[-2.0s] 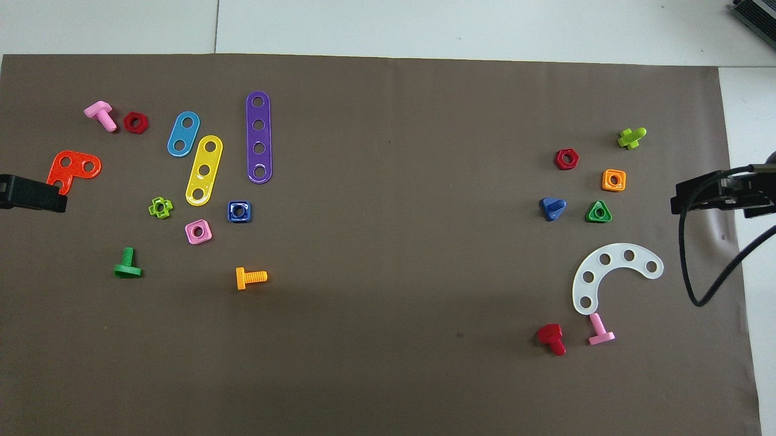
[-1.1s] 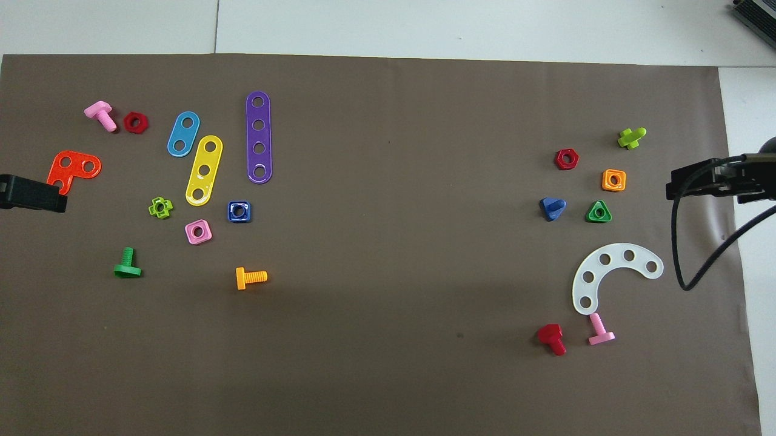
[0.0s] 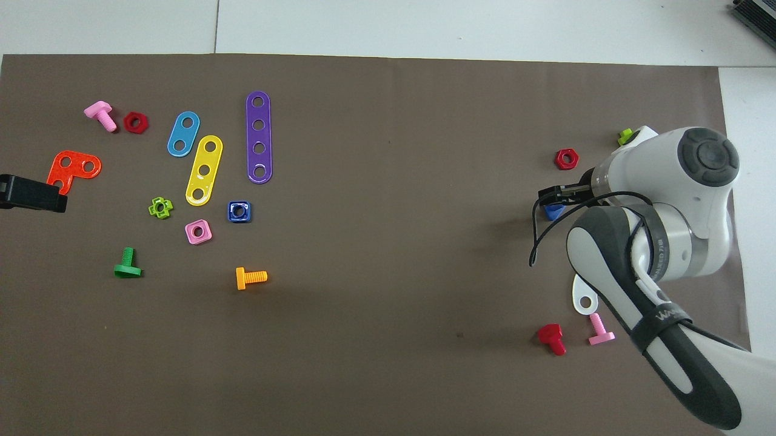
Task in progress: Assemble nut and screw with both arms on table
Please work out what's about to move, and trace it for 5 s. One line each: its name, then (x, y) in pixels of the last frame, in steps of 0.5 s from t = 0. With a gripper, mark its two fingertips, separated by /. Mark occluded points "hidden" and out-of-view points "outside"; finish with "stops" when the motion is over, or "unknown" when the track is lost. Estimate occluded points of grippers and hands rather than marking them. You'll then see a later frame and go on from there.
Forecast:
blue triangular-head screw: (553, 208) (553, 208) (553, 208) (553, 208) (553, 208) (553, 208) (553, 208) (553, 208) (564, 190) (535, 178) hidden
robot's right gripper: (591, 194)/(547, 198) (580, 198)/(539, 203) (575, 199)/(535, 205) (565, 200)/(541, 204) (564, 201)/(547, 203) (564, 201)/(549, 203) (560, 202)/(548, 204) (559, 203)/(551, 204) (578, 187)/(568, 187) (523, 170)/(512, 170) (421, 191)/(411, 189)

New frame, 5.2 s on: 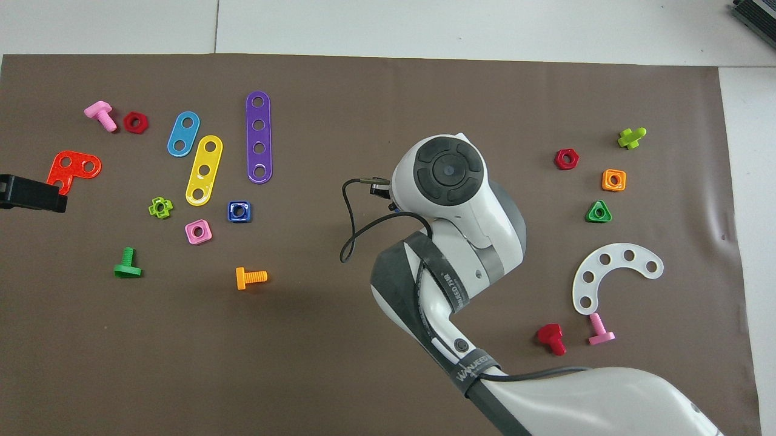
robot's left gripper: (55, 202)/outside (55, 202)/outside (55, 202)/outside (58, 202)/outside (76, 194)/(7, 188) (134, 189)/(73, 184) (199, 192)/(150, 187) (234, 195)/(191, 192) (255, 200)/(217, 199) (248, 203)/(221, 203) (246, 194)/(225, 194)
robot's right gripper: (403, 202)/(393, 200) (378, 201)/(369, 199) (374, 200)/(365, 198) (384, 202)/(354, 195) (410, 177)/(366, 161) (545, 136)/(494, 119) (667, 145)/(607, 131) (738, 191)/(672, 183) (732, 195)/(666, 191) (733, 199)/(666, 198) (733, 202)/(666, 200)

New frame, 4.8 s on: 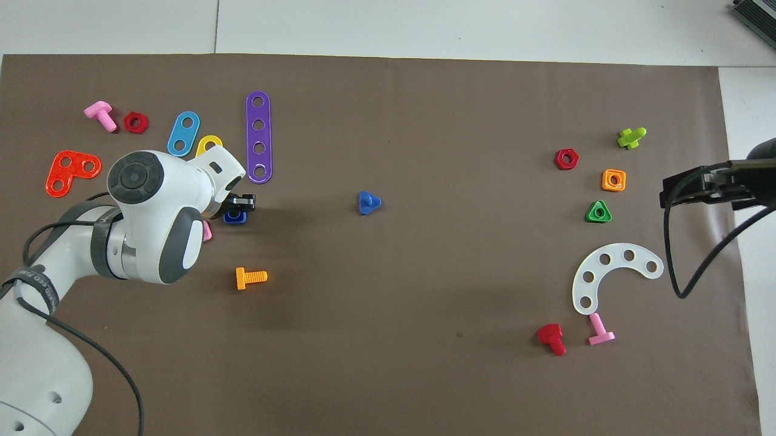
blue square nut: (235, 213) (258, 185) (288, 172) hidden hidden hidden hidden hidden hidden hidden hidden
robot's left gripper: (242, 203)/(222, 204) (267, 176)/(246, 175) (310, 157)/(288, 156) (355, 175)/(334, 172) (370, 182)/(349, 179) stops

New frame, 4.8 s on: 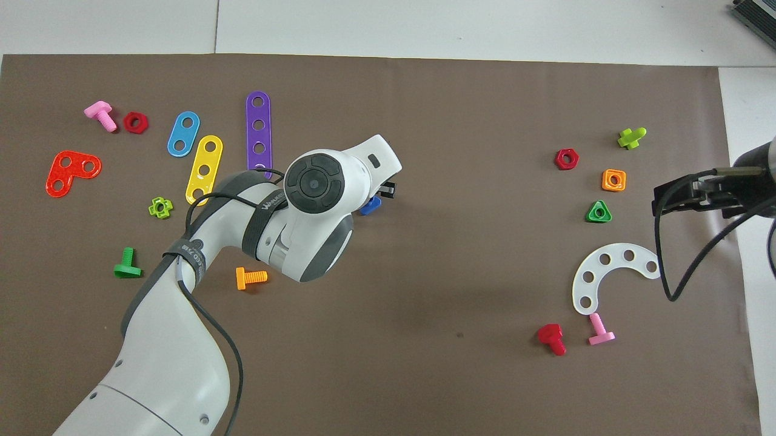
robot's left gripper: (374, 183)/(353, 179) (374, 183)/(353, 180) (372, 189)/(351, 185) (375, 189)/(355, 186) (377, 189)/(354, 185) (378, 188)/(335, 181) (264, 188)/(215, 182) (154, 177)/(96, 173) (84, 167)/(13, 164) (70, 179)/outside (72, 192)/outside
robot's right gripper: (724, 210)/(658, 208) (724, 210)/(658, 208) (724, 210)/(658, 208) (724, 211)/(658, 209) (724, 211)/(658, 209) (724, 212)/(658, 210) (724, 212)/(658, 210) (727, 210)/(661, 208) (749, 212)/(679, 210) (744, 221)/(675, 219) (744, 221)/(675, 219)

